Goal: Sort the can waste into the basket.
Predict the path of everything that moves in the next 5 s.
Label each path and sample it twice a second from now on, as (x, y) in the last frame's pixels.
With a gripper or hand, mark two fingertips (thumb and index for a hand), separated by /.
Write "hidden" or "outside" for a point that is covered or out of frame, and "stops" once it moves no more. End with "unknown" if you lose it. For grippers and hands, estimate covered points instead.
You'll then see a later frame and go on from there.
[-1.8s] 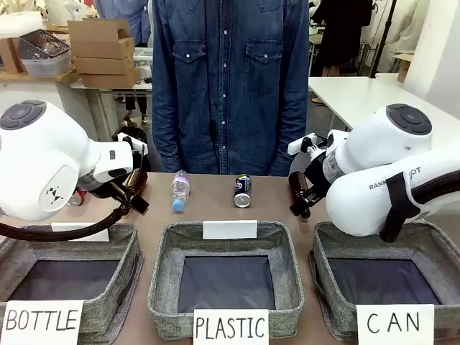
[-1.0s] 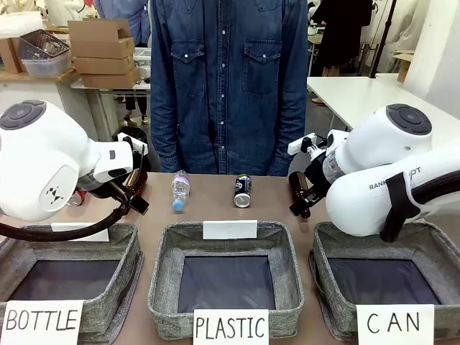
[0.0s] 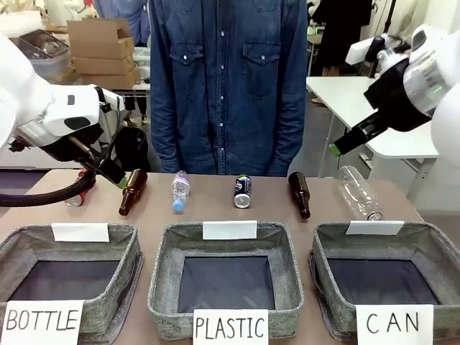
large clear plastic bottle: (359, 193) (359, 193) (359, 193) (359, 193) (359, 193) (361, 193) (286, 134) (244, 81) (223, 170) (225, 207) (227, 245)
hand on the right: outside outside (270, 177)/(274, 184) (264, 165)/(262, 172) (339, 165)/(362, 170) (339, 183)/(375, 186) (277, 114)/(273, 152) (262, 94)/(234, 108) (231, 146)/(246, 162) (238, 148)/(249, 161) (245, 149)/(252, 159)
robot's left gripper: (121, 183)/(94, 166) (58, 141)/(54, 150) (2, 100)/(18, 137) (10, 100)/(26, 138) stops
robot's right gripper: (363, 132)/(334, 149) (393, 126)/(380, 116) (454, 122)/outside (453, 126)/outside (375, 141)/(364, 113) outside (445, 138)/(446, 108) outside (427, 136)/(422, 110) (430, 125)/(422, 102) (404, 129)/(394, 108)

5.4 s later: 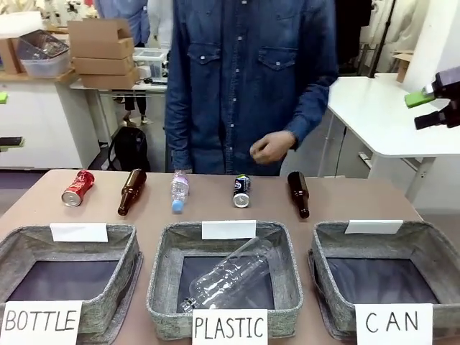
dark blue soda can: (243, 191) (243, 191) (243, 191) (243, 191) (244, 191) (244, 191) (246, 191) (248, 190) (275, 181) (333, 172) (364, 182)
small water bottle with blue cap: (180, 190) (180, 190) (180, 190) (180, 190) (180, 190) (180, 190) (191, 147) (202, 103) (210, 71) (210, 89) (190, 193)
hand on the left: outside outside outside outside outside (174, 160)/(170, 170) (183, 125)/(191, 136) (192, 90)/(213, 103) (198, 66)/(227, 76) (198, 81)/(224, 97) (194, 164)/(190, 196)
hand on the right: (251, 151)/(254, 157) outside outside outside outside outside outside outside outside outside (274, 178)/(278, 184)
robot's right gripper: (411, 126)/(403, 104) (345, 148)/(325, 134) (277, 176)/(252, 162) (283, 179)/(256, 169) (264, 186)/(237, 180) (252, 191)/(226, 186) (244, 194)/(238, 193) (248, 192)/(237, 190) (260, 191)/(249, 188) (339, 177)/(331, 168) (354, 188)/(346, 179)

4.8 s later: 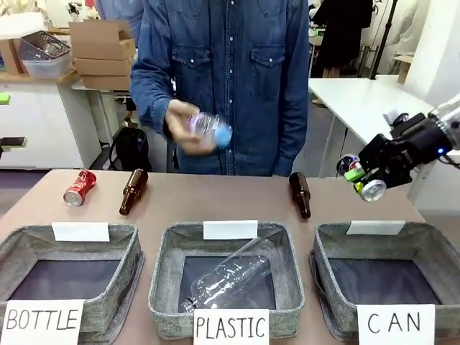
dark blue soda can: (362, 178) (389, 203) (433, 240) (420, 244) (409, 283) (409, 299) stops
small water bottle with blue cap: (206, 129) (183, 244) (186, 279) (190, 279) stops
brown glass bottle: (300, 193) (300, 193) (300, 193) (300, 193) (300, 193) (300, 193) (300, 193) (300, 193) (299, 194) (296, 194) (236, 104)
hand on the left: (198, 110)/(214, 146) (197, 210)/(183, 238) (206, 230)/(195, 251) (196, 162)/(193, 168) (184, 172)/(178, 178) outside outside outside outside outside outside
hand on the right: outside (274, 177)/(279, 184) (275, 176)/(280, 183) outside outside outside outside outside (267, 167)/(270, 174) (284, 190)/(306, 197) (240, 91)/(224, 114)
robot's left gripper: (7, 101)/(23, 139) (7, 101)/(23, 139) (7, 101)/(23, 139) (7, 101)/(23, 139) (7, 101)/(23, 139) (7, 101)/(23, 139) (7, 101)/(23, 139) (7, 101)/(23, 139) (7, 101)/(23, 139) (18, 119)/(20, 149) (48, 155)/(24, 153)
robot's right gripper: (354, 187)/(346, 177) (405, 230)/(399, 226) (434, 246)/(434, 253) (423, 233)/(435, 253) (424, 234)/(435, 254) (415, 235)/(426, 250) (394, 187)/(398, 157) (391, 180)/(392, 144) stops

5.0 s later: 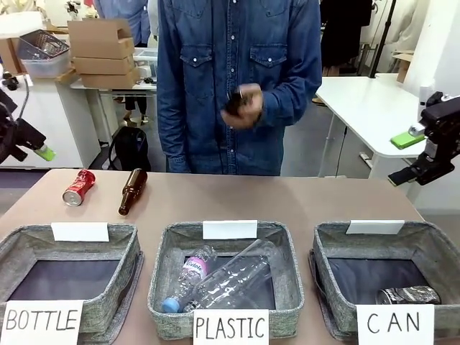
brown glass bottle: (236, 104) (231, 55) (193, 68) (156, 80) (129, 134) (104, 199) (79, 263) (74, 276) stops
hand on the left: outside (214, 153)/(212, 165) (192, 117)/(187, 138) (169, 81)/(162, 111) (156, 106)/(143, 134) (145, 147)/(126, 169) (134, 187)/(108, 205) outside outside outside (178, 155)/(175, 162)
hand on the right: (240, 91)/(224, 114) (242, 55)/(229, 64) (247, 102)/(239, 110) (253, 150)/(249, 156) (257, 164)/(256, 170) (260, 169)/(262, 175) (264, 174)/(268, 180) (263, 176)/(268, 182) (261, 177)/(266, 183) outside outside
robot's left gripper: (48, 155)/(24, 153) (51, 157)/(27, 155) (63, 151)/(42, 153) (84, 150)/(66, 158) outside outside outside outside (48, 158)/(28, 149) (75, 186)/(55, 179) (91, 187)/(71, 183)

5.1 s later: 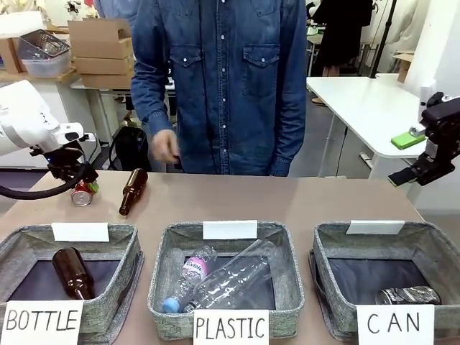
crushed red can: (83, 188) (82, 188) (81, 187) (35, 156) (6, 142) hidden hidden (1, 115) (67, 159) (113, 191) (118, 195)
brown glass bottle: (133, 191) (138, 189) (220, 85) (222, 63) (196, 92) (63, 239) (39, 269) (34, 276) stops
hand on the left: (178, 155)/(175, 162) (152, 185)/(129, 190) (213, 75)/(236, 93) (209, 65)/(238, 69) (188, 86)/(207, 106) (80, 230)/(60, 246) (46, 260)/(26, 282) (133, 193)/(118, 205) outside outside outside
hand on the right: outside outside outside outside outside (272, 177)/(277, 183) (269, 174)/(273, 181) outside (260, 178)/(265, 184) outside outside
robot's left gripper: (92, 189)/(74, 186) (94, 187)/(82, 186) (91, 187)/(84, 186) (59, 162)/(52, 162) outside outside outside outside (74, 159)/(77, 163) (163, 210)/(163, 207) (136, 197)/(137, 195)
robot's right gripper: (391, 181)/(393, 146) (391, 181)/(393, 146) (391, 181)/(393, 146) (391, 181)/(393, 146) (391, 181)/(393, 146) (391, 181)/(393, 146) (391, 181)/(393, 146) (391, 181)/(393, 146) outside outside outside

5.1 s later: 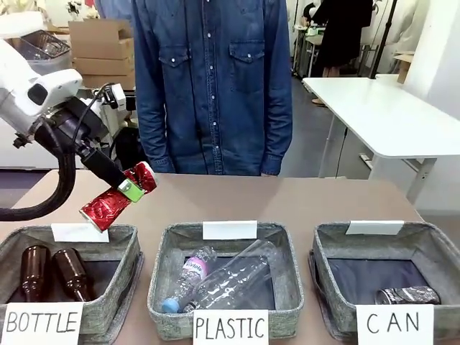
crushed red can: (119, 196) (263, 230) (355, 227) (387, 218) (396, 243) (403, 265) (400, 271) stops
robot's left gripper: (138, 198)/(139, 196) (288, 252)/(289, 237) (383, 230)/(384, 213) (401, 231)/(401, 216) (403, 243)/(402, 216) (403, 241)/(402, 202) (332, 212)/(327, 185) (166, 121)/(161, 130) (96, 91)/(103, 124) (102, 99)/(107, 130) (102, 97)/(107, 129)
robot's right gripper: outside outside outside outside outside outside outside outside (337, 122)/(338, 92) (330, 126)/(327, 92) (324, 129)/(321, 95)

